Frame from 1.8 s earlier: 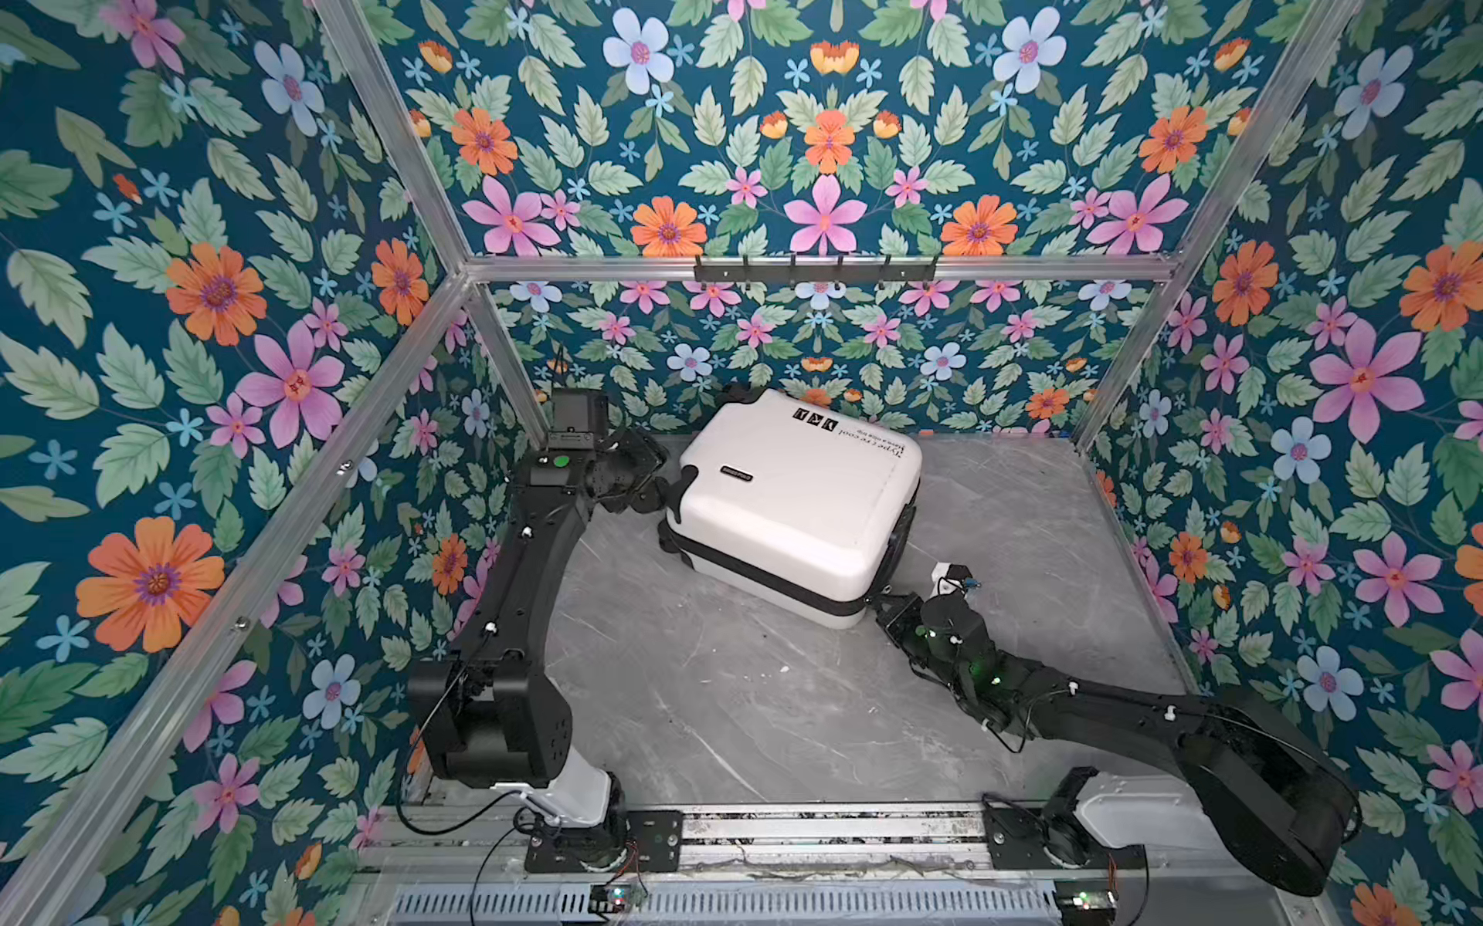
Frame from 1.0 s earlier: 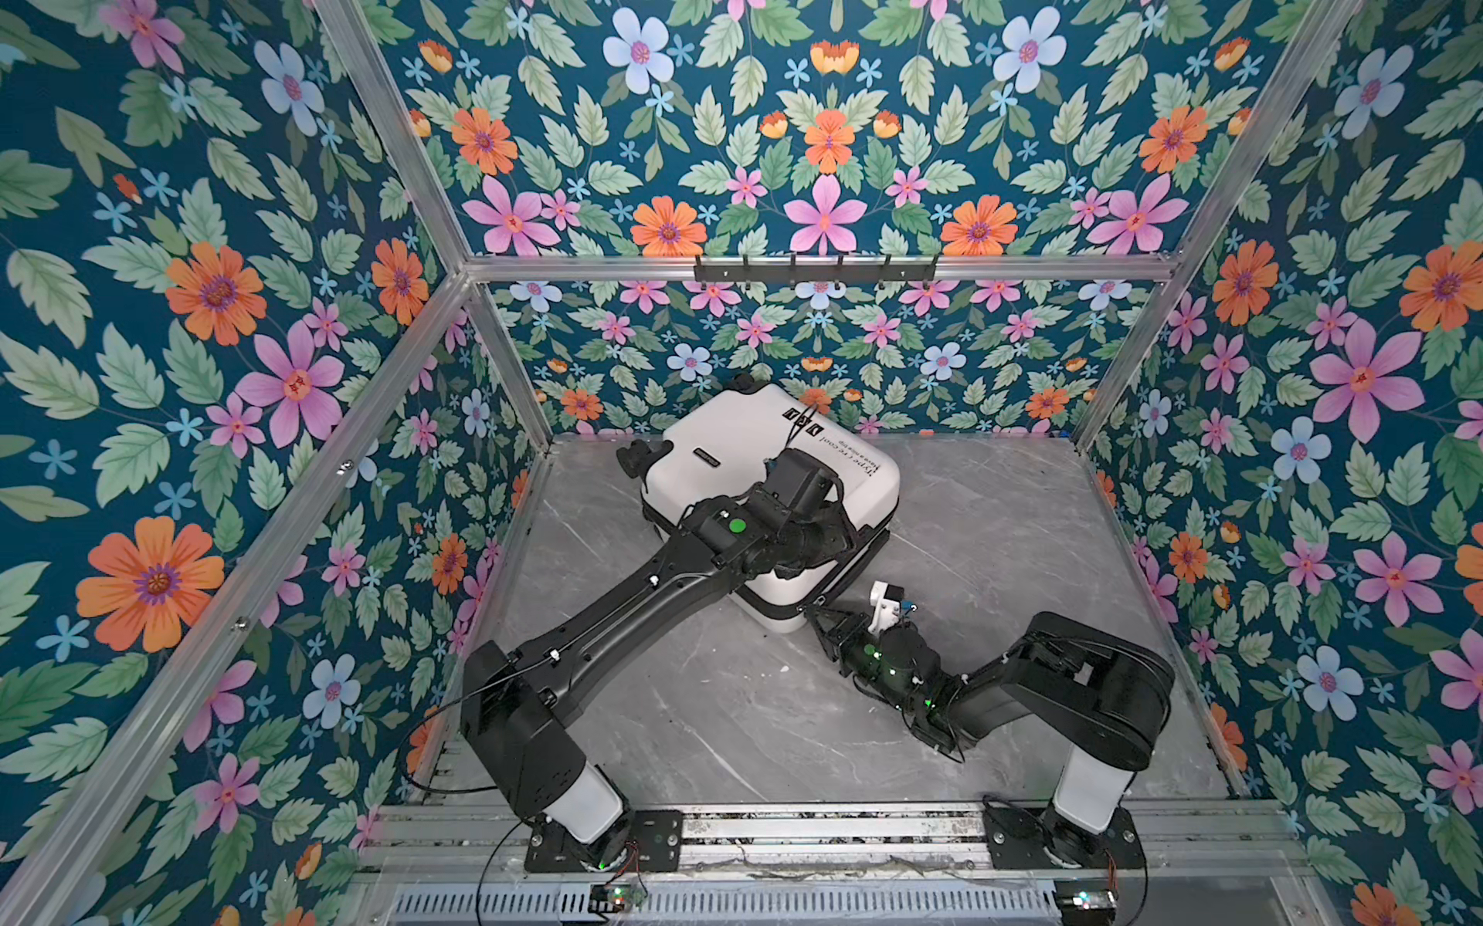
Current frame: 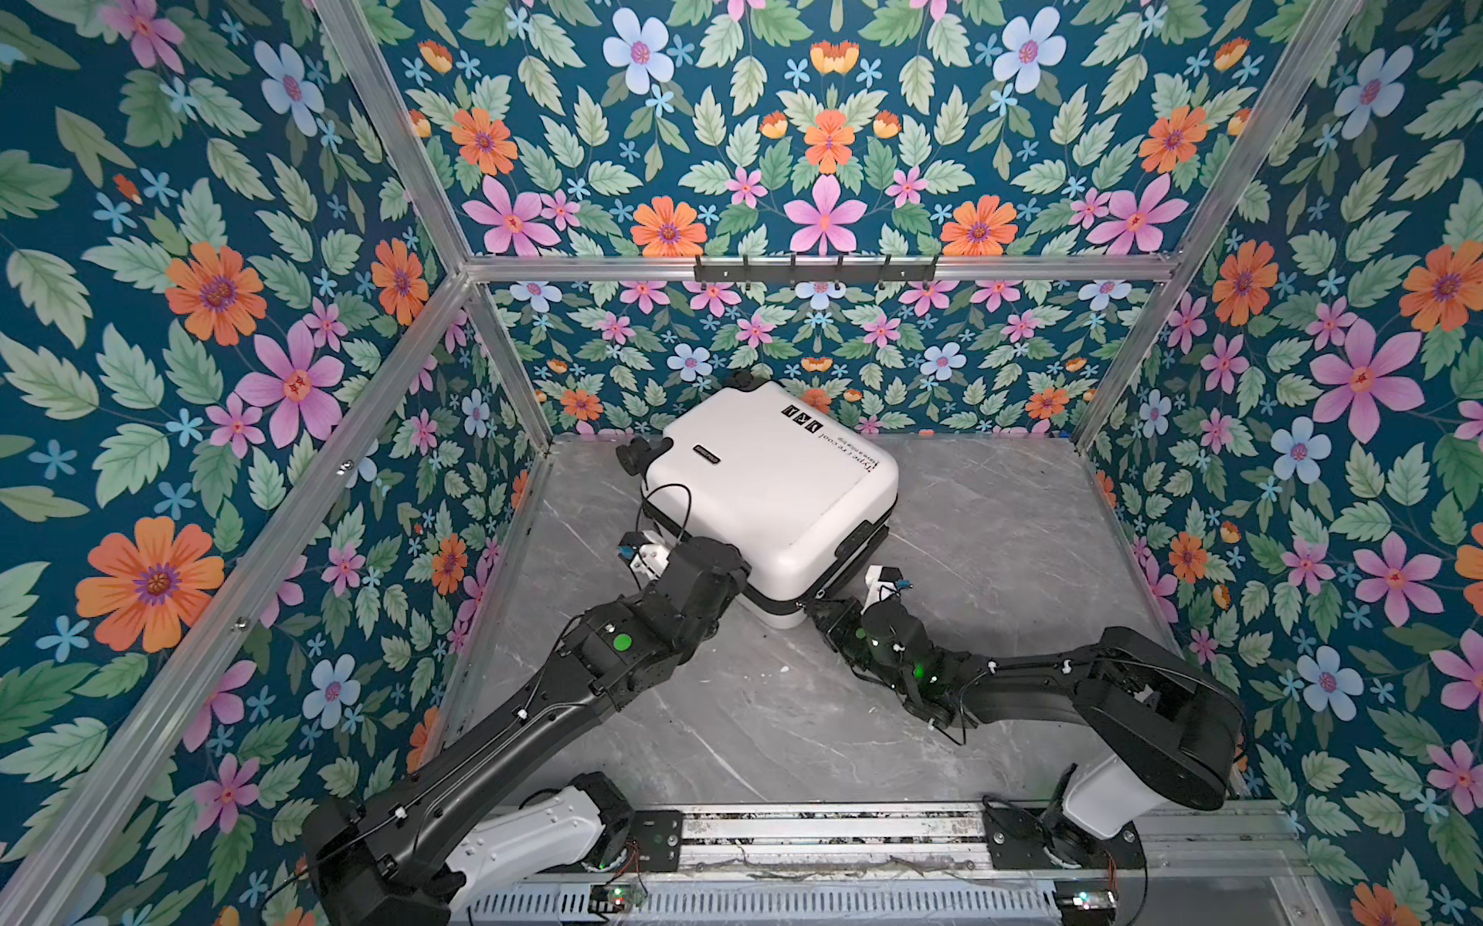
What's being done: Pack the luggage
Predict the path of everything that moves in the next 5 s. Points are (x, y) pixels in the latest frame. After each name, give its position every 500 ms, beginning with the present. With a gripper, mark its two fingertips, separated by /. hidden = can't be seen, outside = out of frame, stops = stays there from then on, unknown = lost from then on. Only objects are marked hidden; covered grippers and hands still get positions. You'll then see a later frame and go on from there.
robot's left gripper: (709, 586)/(734, 550) (599, 555)/(604, 511) (591, 522)/(597, 481) (615, 484)/(618, 445) (634, 472)/(639, 436) stops
robot's right gripper: (811, 602)/(811, 602) (819, 603)/(819, 603) (828, 608)/(828, 609) (838, 613)/(838, 613) (842, 607)/(843, 609) (849, 604)/(871, 604) (831, 618)/(845, 610) (816, 610)/(826, 605) stops

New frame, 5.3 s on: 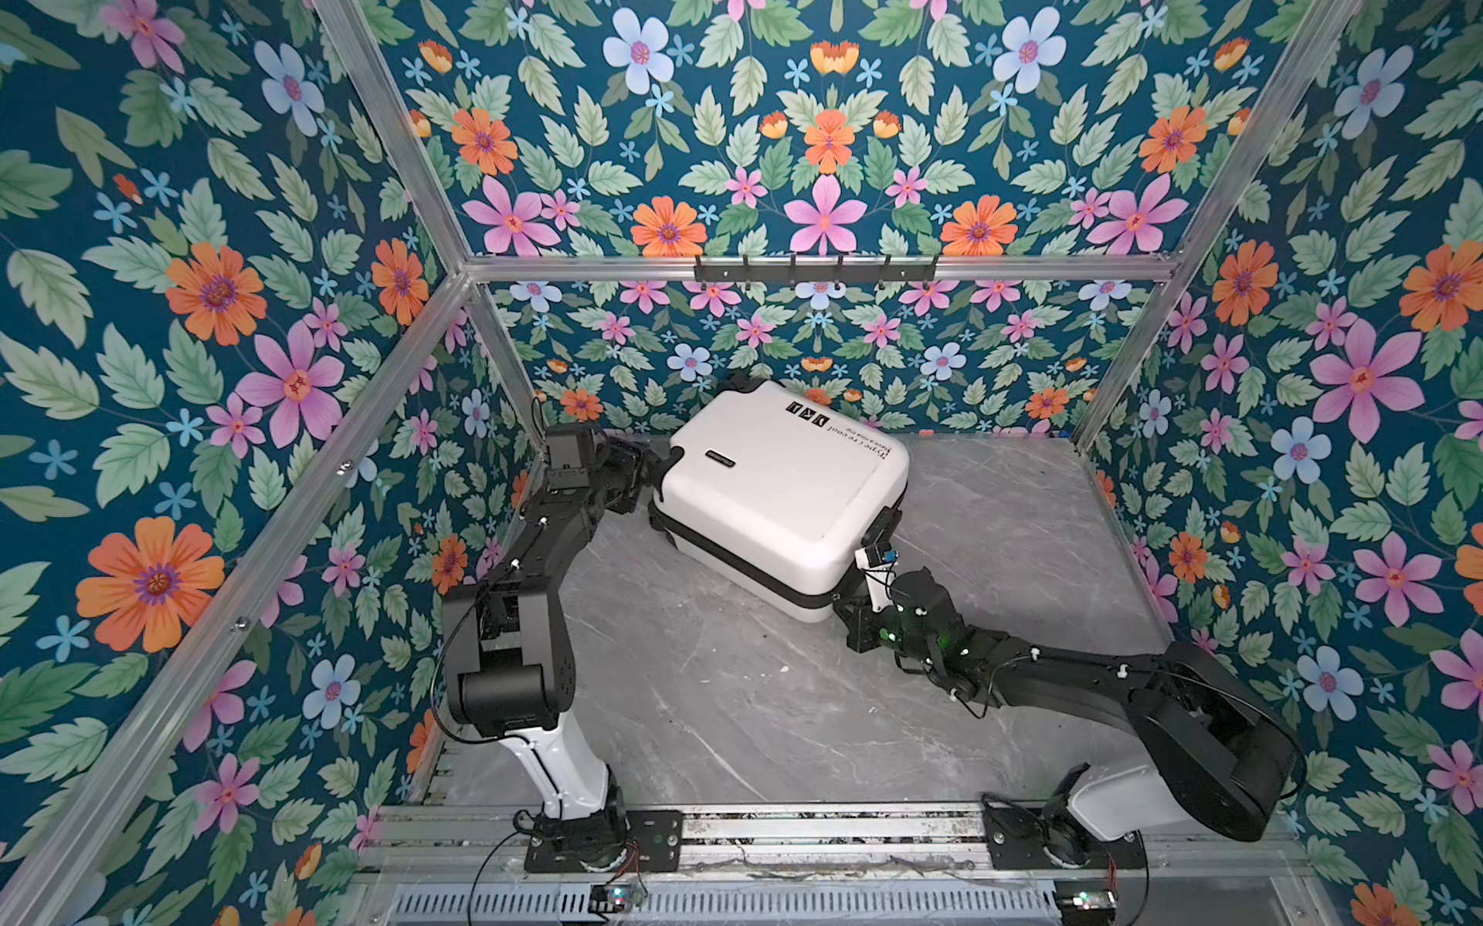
robot's left gripper: (638, 480)/(644, 444) (638, 485)/(644, 450) (626, 501)/(634, 462) (635, 524)/(640, 484) (649, 486)/(663, 448) (655, 462)/(663, 444) stops
robot's right gripper: (835, 605)/(836, 604) (845, 604)/(846, 604) (844, 601)/(846, 601) (844, 602)/(845, 601) (848, 602)/(849, 602) (851, 593)/(852, 593) (883, 574)/(884, 574) (843, 600)/(861, 593) (828, 602)/(839, 593) stops

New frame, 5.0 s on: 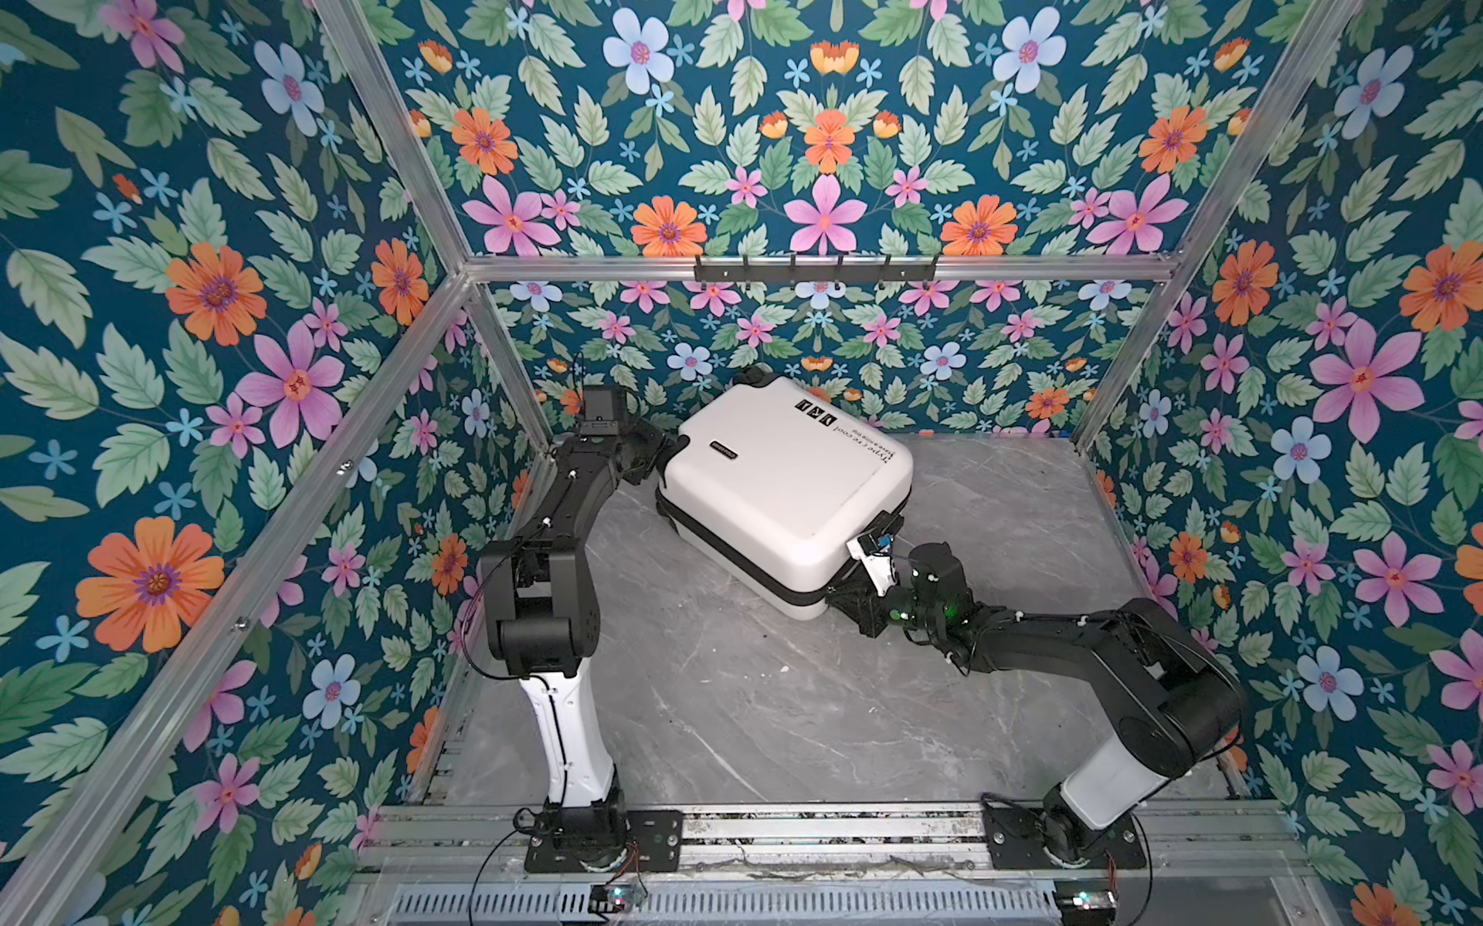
white hard-shell suitcase: (783, 491) (783, 491) (783, 491) (783, 491) (783, 491) (783, 491) (767, 491) (731, 494) (716, 495) stops
robot's left gripper: (654, 456)/(664, 438) (654, 456)/(664, 439) (654, 457)/(664, 440) (655, 457)/(664, 440) (656, 457)/(665, 440) (655, 457)/(665, 439) (615, 475)/(638, 439) (629, 560)/(654, 522) (727, 657)/(746, 619) (769, 627)/(771, 600) (774, 605)/(774, 581)
robot's right gripper: (827, 596)/(830, 594) (836, 591)/(837, 591) (861, 570)/(862, 570) (898, 533)/(899, 533) (912, 498)/(913, 498) (915, 503)/(916, 504) (870, 553)/(871, 554) (780, 566)/(780, 566) (839, 525)/(861, 526) (869, 555)/(891, 558) (882, 562)/(906, 566)

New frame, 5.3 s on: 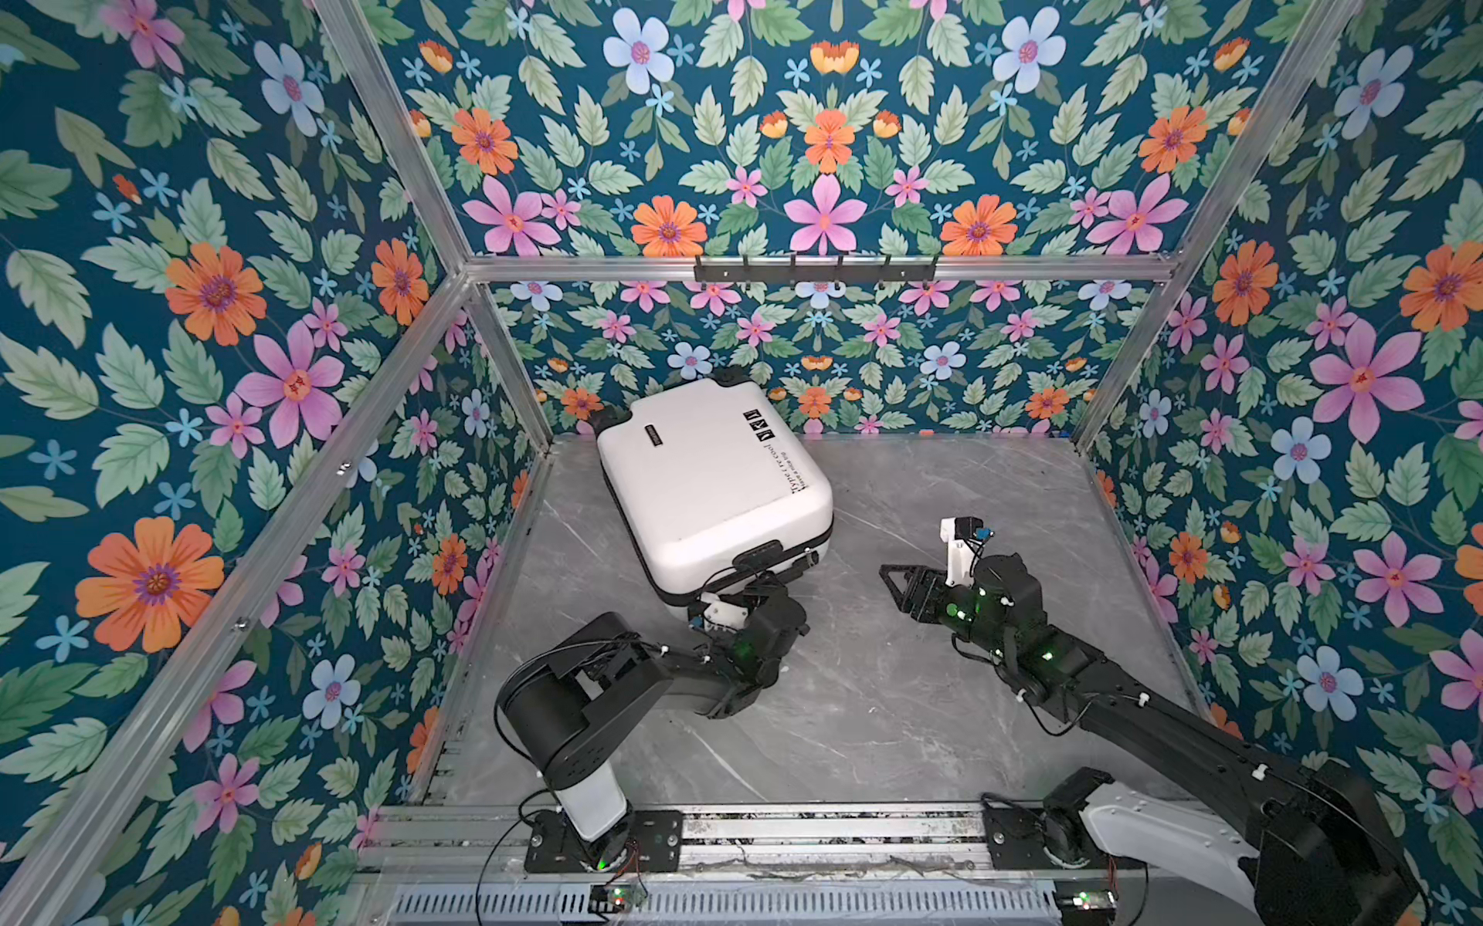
white hard-shell suitcase: (714, 493) (722, 494) (730, 495) (738, 494) (748, 489) (755, 487) (748, 495) stops
robot's left gripper: (766, 593)/(766, 574) (757, 585)/(757, 582) (764, 603)/(764, 598) (772, 595)/(773, 591) (784, 591)/(785, 586) (783, 591)/(784, 586) (770, 601)/(771, 596) (738, 617)/(739, 615) (706, 595)/(719, 574) (624, 513)/(682, 482) (561, 582)/(620, 558)
robot's right gripper: (881, 570)/(904, 574) (840, 593)/(861, 591) (814, 587)/(830, 582) (808, 582)/(821, 578) (818, 567)/(826, 566) (829, 565)/(829, 565) (856, 562)/(857, 562) (871, 552)/(872, 552) (854, 577)/(879, 574) (949, 543)/(996, 547) (1022, 581)/(1073, 598)

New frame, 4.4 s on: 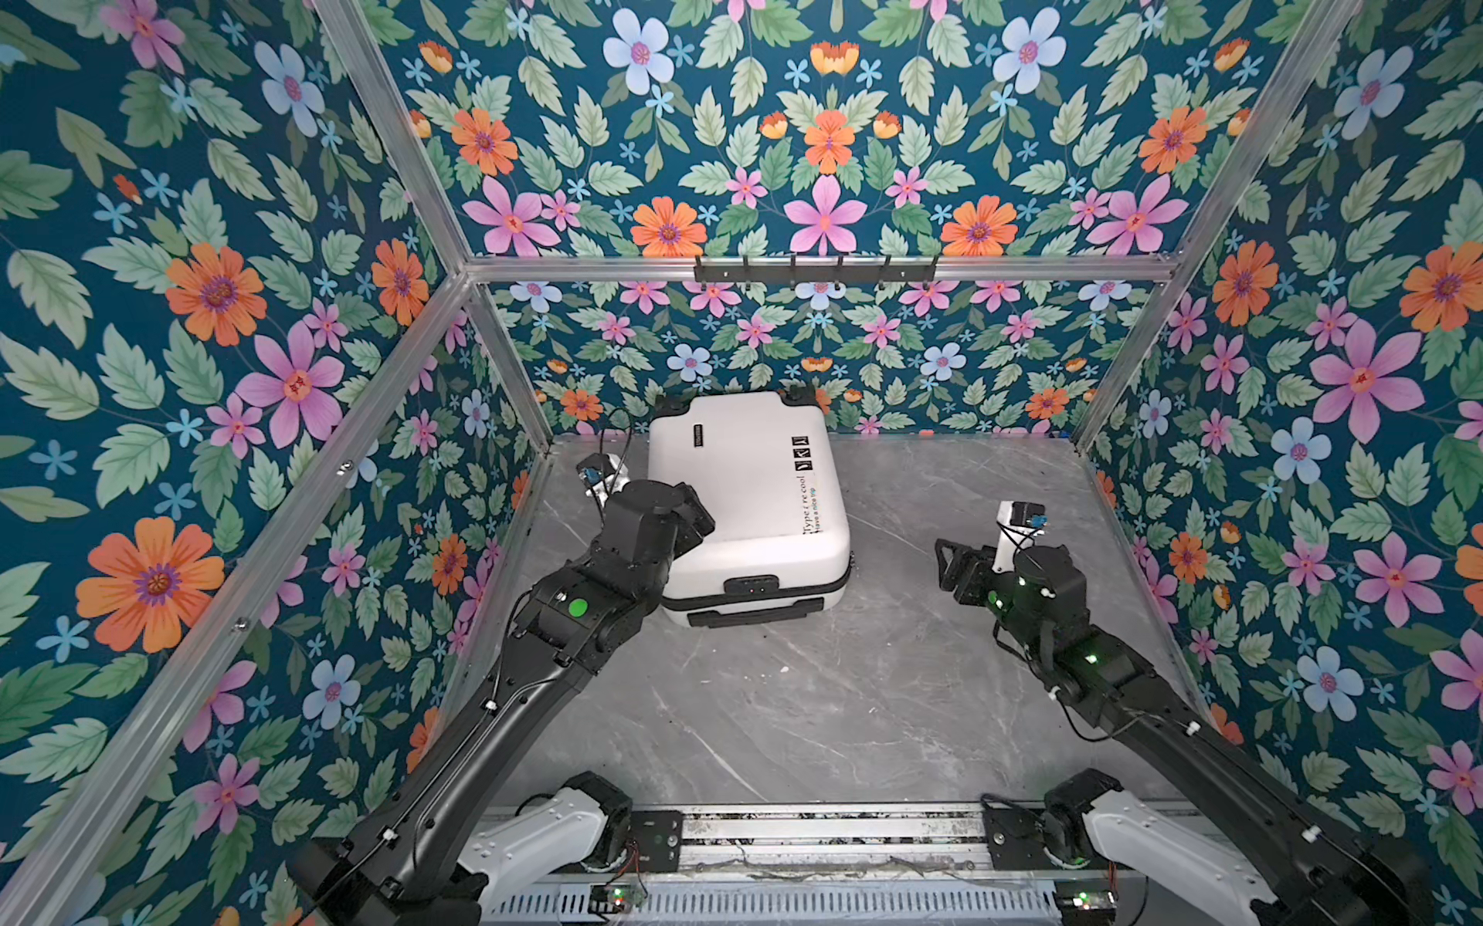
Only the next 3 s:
robot's left gripper: (643, 522)/(692, 491) (565, 564)/(625, 537) (553, 580)/(608, 560) (566, 581)/(622, 565) stops
robot's right gripper: (936, 544)/(978, 550) (1021, 562)/(1072, 578) (1009, 569)/(1059, 582) stops

